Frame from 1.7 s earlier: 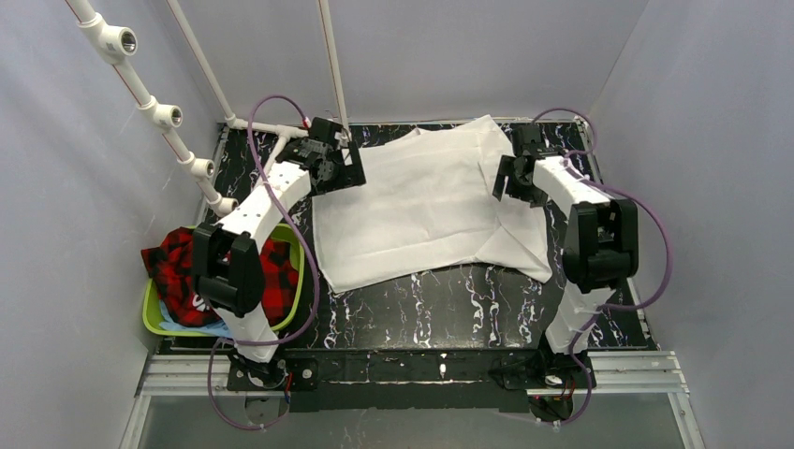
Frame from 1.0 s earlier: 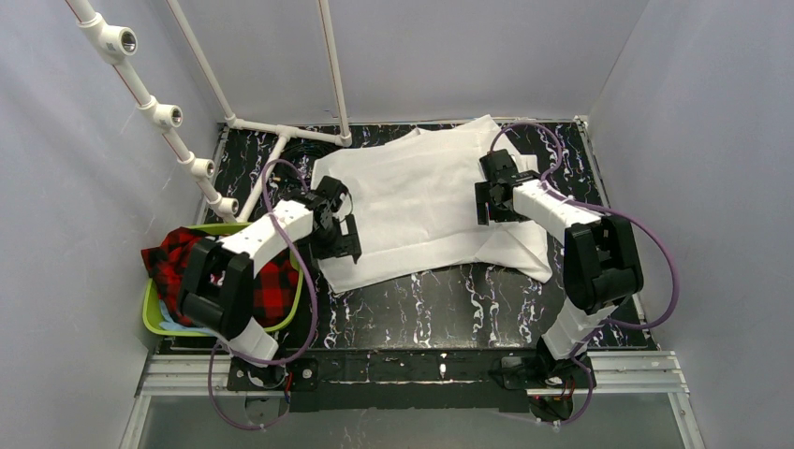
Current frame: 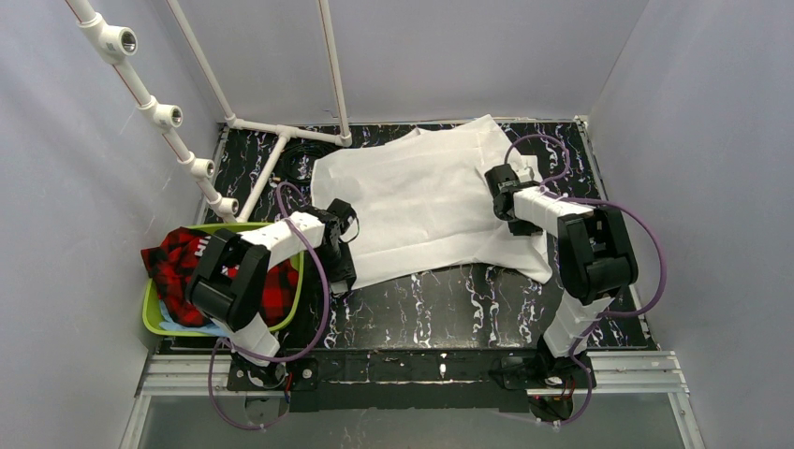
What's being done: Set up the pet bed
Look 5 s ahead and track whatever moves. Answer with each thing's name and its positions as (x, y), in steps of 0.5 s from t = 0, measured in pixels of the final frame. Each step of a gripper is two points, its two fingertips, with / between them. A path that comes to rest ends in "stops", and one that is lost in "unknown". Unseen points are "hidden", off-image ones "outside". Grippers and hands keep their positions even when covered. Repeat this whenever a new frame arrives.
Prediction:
robot's left gripper: (327, 293)/(345, 291) (323, 288)/(346, 285) (319, 277)/(347, 273) (318, 279)/(339, 274) (324, 287)/(349, 284) (334, 290)/(351, 287) (335, 297)/(343, 296) (336, 297)/(343, 296) (333, 294)/(342, 293) (324, 294)/(346, 292) (334, 294)/(347, 292)
robot's right gripper: (535, 233)/(542, 232) (551, 209)/(551, 209) (567, 221)/(567, 221) (568, 221)/(568, 221) (587, 237)/(587, 237) (581, 242)/(581, 242) (578, 244)/(578, 244) (574, 234)/(574, 234) (569, 234)/(569, 234) stops

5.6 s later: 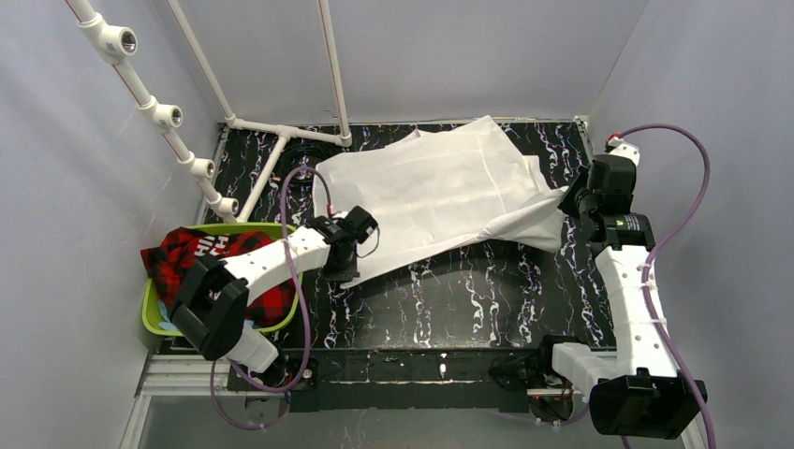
white shirt: (433, 196) (433, 192) (431, 189) (429, 189) (429, 189) (429, 189) (419, 198) (419, 198) (419, 198) (420, 199) (438, 215)
robot's left gripper: (337, 279)/(338, 279) (332, 240)/(333, 240) (324, 224)/(326, 224) (314, 219)/(325, 217) (339, 222)/(351, 219) (345, 238)/(355, 236) (333, 246)/(351, 244) (335, 248)/(352, 245) (340, 220)/(358, 217) stops
robot's right gripper: (569, 197)/(569, 197) (556, 170)/(556, 170) (525, 153)/(525, 153) (488, 134)/(507, 136) (497, 187)/(507, 191) (501, 230)/(507, 233) (507, 216)/(512, 218) (516, 236)/(521, 239) (520, 238)/(528, 243) (510, 221)/(518, 225) (529, 258)/(537, 262)

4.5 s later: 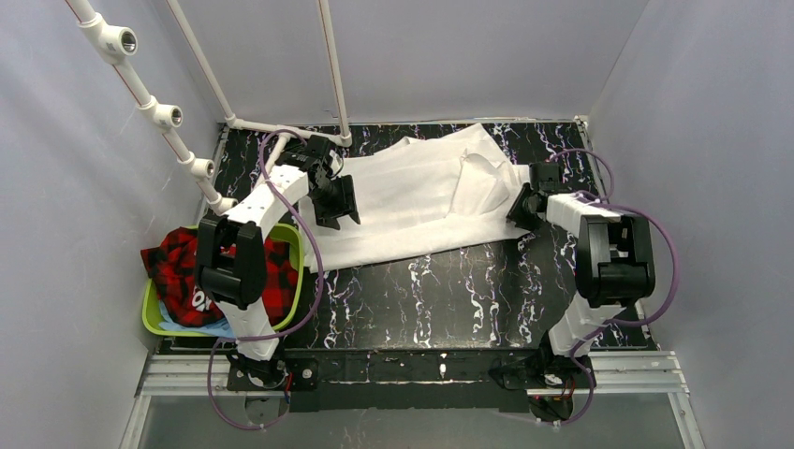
white shirt: (419, 198) (438, 215) stops
robot's left gripper: (338, 226)/(357, 224) (335, 224)/(354, 221) (324, 214)/(346, 209) (318, 209)/(340, 204) (329, 204)/(350, 197) (337, 207)/(358, 198) (337, 207)/(358, 198) (336, 209)/(357, 200) (337, 200)/(359, 191) (358, 194)/(384, 182) (386, 201)/(408, 194)
robot's right gripper: (510, 221)/(518, 225) (529, 259)/(537, 263) (505, 160)/(529, 165) (506, 182)/(506, 182) (489, 208)/(489, 208) (498, 234)/(528, 247) (527, 233)/(552, 245) (516, 208)/(516, 208) (489, 176)/(489, 176) (449, 212)/(449, 212) (442, 202)/(442, 202)

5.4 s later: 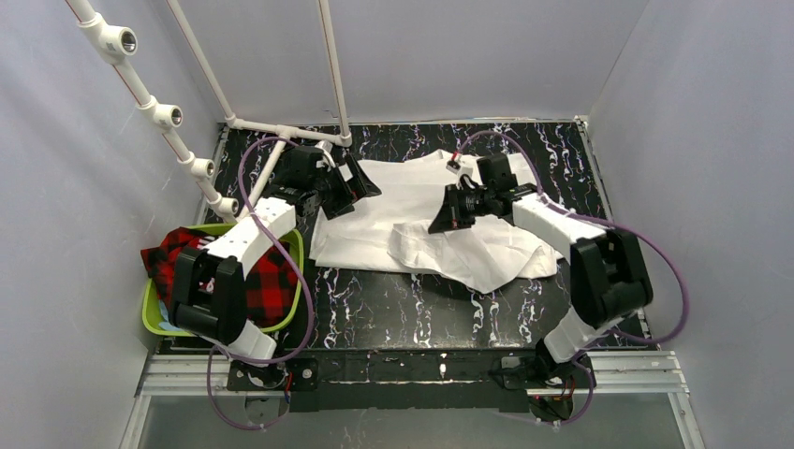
robot's left gripper: (352, 206)/(380, 195) (376, 225)/(398, 216) (390, 241)/(406, 234) (406, 243)/(407, 242) (403, 177)/(404, 177) (402, 147)/(403, 146) (410, 138)/(411, 136) (406, 110)/(407, 109) (408, 127)/(409, 126) (448, 99)/(449, 98) (458, 115)/(459, 114)
robot's right gripper: (430, 230)/(430, 230) (457, 245)/(457, 245) (458, 244)/(458, 244) (456, 244)/(456, 244) (459, 194)/(482, 200) (475, 225)/(490, 228) (455, 235)/(464, 233) (461, 240)/(470, 237) (497, 220)/(507, 221) (482, 218)/(487, 219) (484, 217)/(488, 218)

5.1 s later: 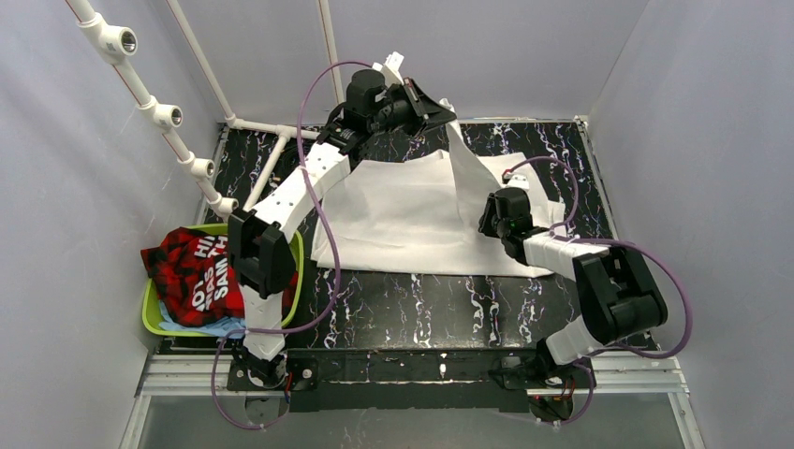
white shirt: (438, 212) (438, 215) (438, 215) (438, 215) (438, 215) (438, 215) (438, 215) (438, 214) (438, 213) (438, 216) (438, 249)
robot's left gripper: (454, 117)/(455, 116) (397, 219)/(398, 220) (384, 209)/(385, 209) (376, 196)/(377, 197) (342, 222)/(371, 216) (348, 233)/(367, 228) (360, 226)/(361, 225) (346, 213)/(347, 212) (326, 210)/(354, 208) (350, 241)/(366, 239) (332, 283)/(353, 279)
robot's right gripper: (482, 220)/(489, 221) (470, 235)/(485, 235) (482, 226)/(490, 230) (467, 222)/(471, 225) (468, 232)/(472, 234) (470, 233)/(475, 236) (462, 206)/(469, 209) (459, 211)/(465, 213) (463, 207)/(480, 213) (435, 238)/(455, 237) (436, 285)/(458, 282)

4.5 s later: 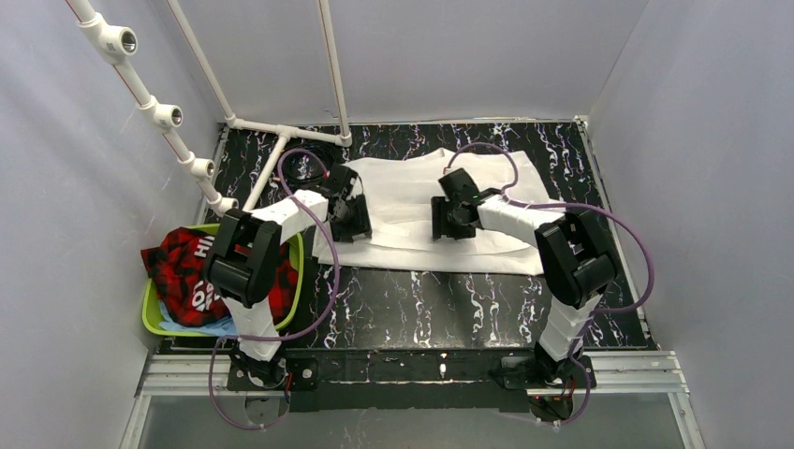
white shirt: (438, 213) (438, 248) (441, 261) (442, 263) (441, 264) (440, 266) (439, 261) (441, 262) (438, 268) stops
robot's left gripper: (351, 238)/(367, 236) (334, 280)/(354, 276) (340, 204)/(369, 199) (346, 201)/(369, 198) (363, 213)/(372, 213) (356, 211)/(357, 211) (346, 206)/(354, 206) (333, 179)/(362, 174) (343, 214)/(360, 209) (348, 212)/(350, 211) (343, 202)/(345, 201)
robot's right gripper: (436, 237)/(456, 237) (435, 281)/(456, 278) (467, 187)/(493, 192) (485, 192)/(508, 194) (467, 204)/(486, 202) (476, 209)/(476, 209) (481, 166)/(481, 166) (490, 172)/(490, 172) (487, 244)/(487, 244) (443, 215)/(466, 214) (374, 208)/(388, 195)

